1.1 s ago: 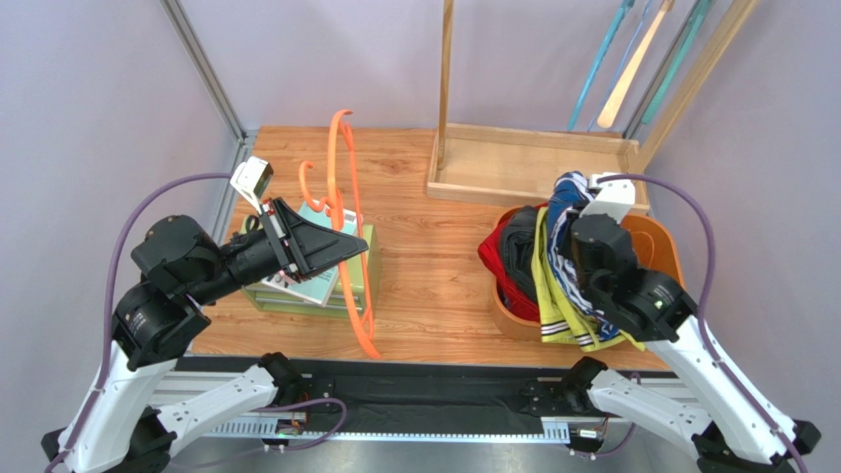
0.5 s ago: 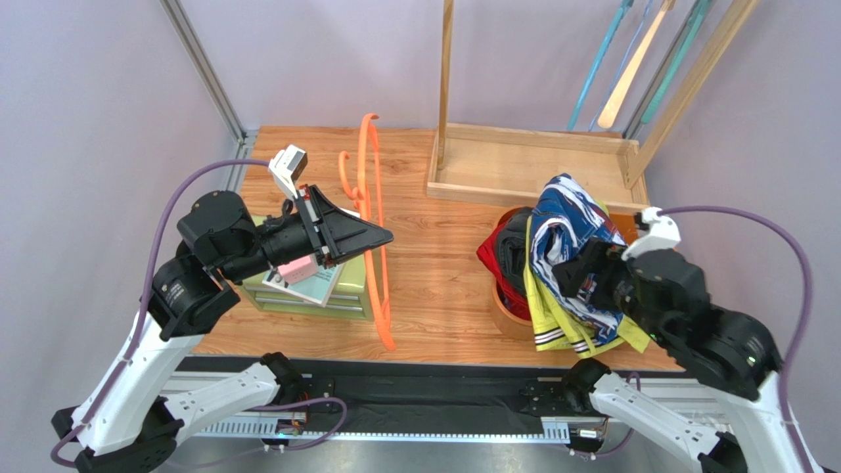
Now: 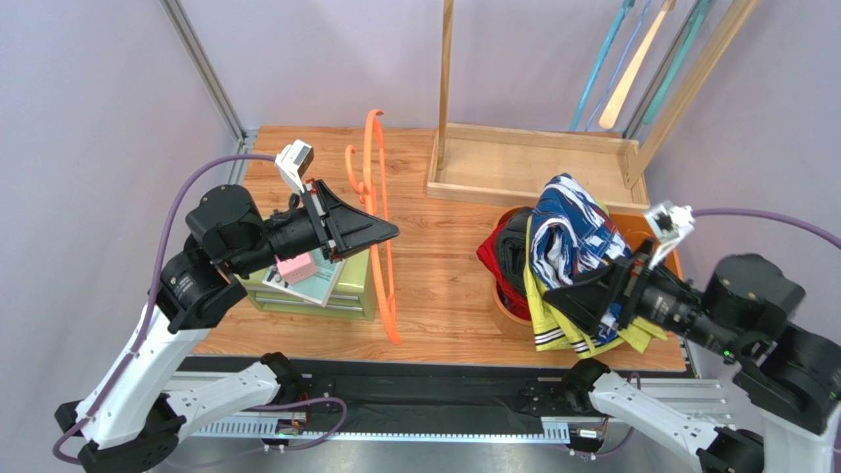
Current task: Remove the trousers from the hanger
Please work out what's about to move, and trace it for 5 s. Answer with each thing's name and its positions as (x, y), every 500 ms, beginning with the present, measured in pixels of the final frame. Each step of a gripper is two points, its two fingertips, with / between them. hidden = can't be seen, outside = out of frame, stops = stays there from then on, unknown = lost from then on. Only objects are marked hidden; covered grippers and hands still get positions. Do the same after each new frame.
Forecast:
orange plastic hanger: (377, 221) (390, 213) (390, 209) (413, 200) (472, 129) (505, 55) (525, 31) (537, 29) (536, 28) (508, 29) (517, 33)
blue patterned trousers: (580, 251) (580, 251) (580, 251) (580, 251) (580, 256) (577, 252) (574, 243) (573, 237) stops
robot's left gripper: (397, 228)/(397, 228) (411, 218)/(411, 218) (412, 213)/(412, 213) (403, 221)/(408, 212) (355, 232)/(363, 226) (336, 244)/(343, 241) (330, 252)/(337, 249) (326, 252)/(332, 249) (326, 257)/(333, 255) (321, 263)/(327, 261) (326, 271)/(332, 268)
robot's right gripper: (541, 292)/(569, 275) (433, 295)/(455, 272) (386, 283)/(399, 268) (387, 277)/(387, 277) (436, 187)/(436, 187) (456, 75)/(457, 75) (481, 47)/(481, 47) (490, 34)/(491, 34) (491, 22)/(492, 23) (467, 48)/(480, 66) (481, 71)/(522, 93)

